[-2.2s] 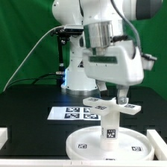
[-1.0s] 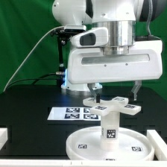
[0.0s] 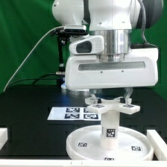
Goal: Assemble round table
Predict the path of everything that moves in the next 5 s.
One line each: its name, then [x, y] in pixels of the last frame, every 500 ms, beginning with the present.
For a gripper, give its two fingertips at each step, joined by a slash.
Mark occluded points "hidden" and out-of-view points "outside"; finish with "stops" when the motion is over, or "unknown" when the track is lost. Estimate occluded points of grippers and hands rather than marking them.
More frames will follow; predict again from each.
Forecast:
gripper: [101, 107]/[121, 106] [103, 106]/[121, 108] [106, 106]/[116, 110] [104, 101]/[122, 106] [101, 97]/[129, 98] [97, 100]/[126, 96] [99, 102]/[124, 97] [97, 108]/[122, 103] [102, 108]/[119, 105] [101, 107]/[120, 106] [103, 106]/[118, 108]

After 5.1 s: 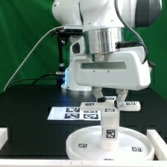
gripper: [103, 106]/[118, 108] [106, 106]/[116, 109] [106, 104]/[118, 108] [104, 101]/[131, 101] [100, 102]/[130, 100] [99, 103]/[123, 99] [98, 109]/[121, 104] [101, 109]/[118, 106] [101, 108]/[121, 108] [102, 107]/[121, 109] [105, 106]/[117, 110]

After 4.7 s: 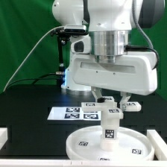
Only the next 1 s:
gripper: [103, 106]/[119, 110] [107, 106]/[116, 111] [108, 105]/[117, 112]

